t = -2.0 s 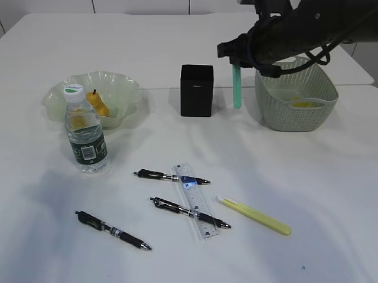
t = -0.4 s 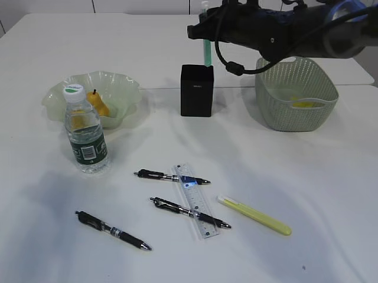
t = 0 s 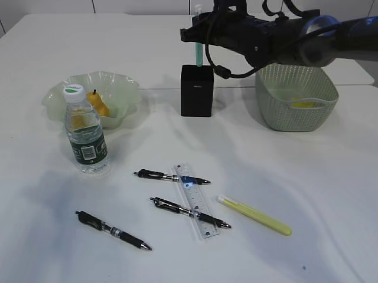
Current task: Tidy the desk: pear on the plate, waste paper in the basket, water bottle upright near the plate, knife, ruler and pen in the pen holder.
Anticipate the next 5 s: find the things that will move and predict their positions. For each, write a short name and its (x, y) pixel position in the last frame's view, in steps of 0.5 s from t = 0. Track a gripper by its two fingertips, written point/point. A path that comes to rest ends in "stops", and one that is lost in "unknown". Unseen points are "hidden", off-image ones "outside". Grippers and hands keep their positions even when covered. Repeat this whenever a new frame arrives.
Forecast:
green utility knife: (199, 35) (195, 47) (194, 54) (194, 64) (190, 79) (188, 83) stops
robot's right gripper: (197, 23)/(202, 22) (192, 33)/(197, 31) (192, 39)/(197, 38) (191, 49)/(197, 48) (189, 53)/(197, 50) (192, 53)/(201, 51) (200, 37)/(210, 34) (222, 37)/(232, 33) (238, 30)/(248, 24) (242, 52)/(252, 46) (237, 57)/(247, 52)

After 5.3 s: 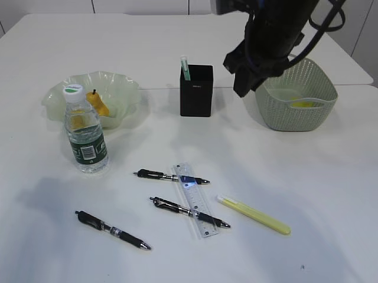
robot's right gripper: (239, 90)/(249, 85) (246, 126)/(254, 120) (266, 163)/(273, 155) (267, 177)/(273, 168) (262, 182)/(268, 173) (252, 200)/(259, 189) (245, 206)/(251, 195) (235, 194)/(239, 183) (239, 203)/(243, 191) (241, 211)/(245, 199) (241, 213)/(245, 201)

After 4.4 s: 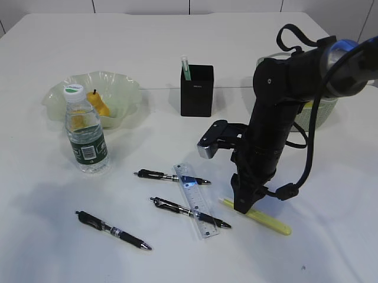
yellow utility knife: (254, 215) (254, 215) (254, 215) (254, 215) (255, 215) (258, 212) (260, 209) (258, 202) (250, 192) (242, 179) (232, 146)
robot's right gripper: (241, 210)/(245, 198) (241, 213)/(245, 201) (241, 213)/(245, 201) (240, 213)/(245, 202) (238, 213)/(243, 202) (246, 210)/(250, 199) (245, 206)/(249, 197) (245, 203)/(247, 199) (237, 197)/(240, 192) (227, 172)/(231, 169) (219, 140)/(223, 137)

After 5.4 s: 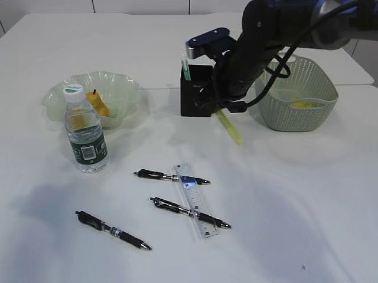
yellow utility knife: (221, 116) (210, 87) (200, 46) (198, 29) (199, 25) (199, 42) (197, 55) (196, 62) (200, 65) (201, 70) (198, 78)
robot's right gripper: (211, 109)/(216, 106) (201, 79)/(206, 76) (193, 36)/(198, 34) (190, 19)/(196, 17) (198, 17)/(204, 15) (196, 27)/(202, 26) (194, 39)/(199, 38) (194, 49)/(199, 48) (198, 56)/(203, 54) (198, 57)/(208, 54) (195, 48)/(205, 46)

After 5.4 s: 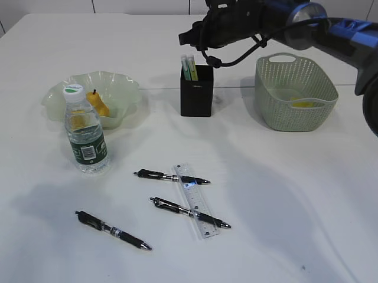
robot's right gripper: (193, 41)/(203, 39) (206, 40)/(217, 36) (221, 44)/(232, 41) (218, 24)/(231, 22) outside outside (230, 50)/(242, 46) (258, 96)/(268, 90) (258, 142)/(268, 135) (237, 164)/(249, 161) (224, 158)/(237, 156)

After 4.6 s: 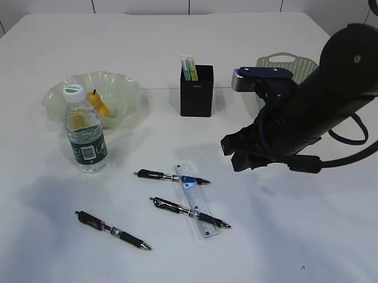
robot's right gripper: (236, 166)/(248, 164) (218, 159)/(231, 158) (205, 160)/(217, 161) (186, 173)/(199, 172) (182, 177)/(195, 176) (179, 180)/(202, 179) (169, 177)/(192, 179) (174, 173)/(197, 174) (183, 179)/(206, 177) (182, 193)/(206, 190) (178, 189)/(201, 185)

